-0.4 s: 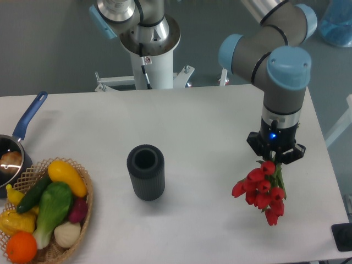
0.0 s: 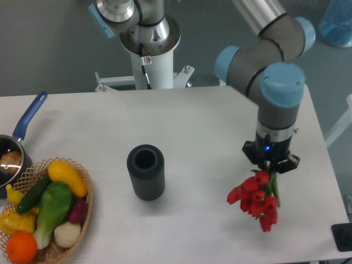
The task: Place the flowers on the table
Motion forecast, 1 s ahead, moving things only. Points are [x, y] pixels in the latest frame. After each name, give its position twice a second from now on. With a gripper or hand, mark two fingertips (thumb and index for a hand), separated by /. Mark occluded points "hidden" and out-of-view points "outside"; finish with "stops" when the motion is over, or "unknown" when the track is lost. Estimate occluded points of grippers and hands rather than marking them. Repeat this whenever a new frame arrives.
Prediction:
red tulip bouquet: [259, 195] [231, 200] [225, 199]
human hand: outside [140, 260]/[122, 252] [148, 218]/[121, 204]
gripper: [271, 173]/[271, 173] [241, 180]/[241, 180] [240, 182]/[227, 176]

